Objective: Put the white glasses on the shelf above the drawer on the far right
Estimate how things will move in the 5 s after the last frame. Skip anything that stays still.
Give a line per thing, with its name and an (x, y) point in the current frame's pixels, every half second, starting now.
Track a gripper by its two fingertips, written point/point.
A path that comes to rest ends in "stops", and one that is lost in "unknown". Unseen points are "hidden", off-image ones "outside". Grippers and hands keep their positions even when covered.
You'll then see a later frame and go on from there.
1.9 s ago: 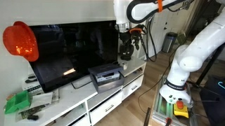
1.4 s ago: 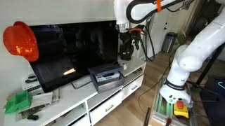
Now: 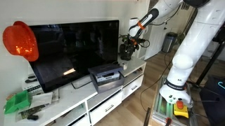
gripper: (134, 52)/(127, 53) (136, 54)/(128, 55) (133, 58)/(126, 59) (128, 60)/(125, 61) (127, 62)/(123, 62) (125, 63)/(122, 63) (124, 64)/(122, 64) (124, 64)/(122, 65) (123, 64)/(123, 64) (123, 63)/(122, 63) (122, 58)/(122, 58)

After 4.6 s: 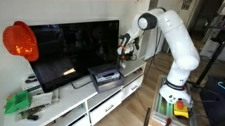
white glasses: (123, 65) (123, 62) (129, 58) (141, 60) (144, 64) (145, 67) (145, 69) (145, 74) (143, 77) (141, 80) (137, 79)
gripper: (122, 62)/(122, 62) (123, 57)/(122, 57) (131, 53)/(131, 53) (143, 56)/(142, 56) (146, 65)/(146, 65) (146, 65)/(146, 65) (146, 65)/(146, 65) (150, 74)/(149, 74) (148, 80)/(147, 79) (145, 79)/(144, 79) (140, 78)/(140, 78)

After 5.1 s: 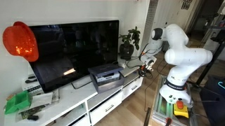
white glasses: (137, 78) (135, 78) (133, 77) (131, 78) stops
gripper: (140, 78)/(139, 78) (136, 78)/(136, 78) (135, 78)/(134, 78) (134, 78)/(133, 78) (134, 79)/(133, 78) (136, 81)/(133, 78) (141, 81)/(137, 78) (145, 79)/(140, 76) (151, 76)/(145, 73) (156, 71)/(149, 70) (159, 67)/(152, 67)

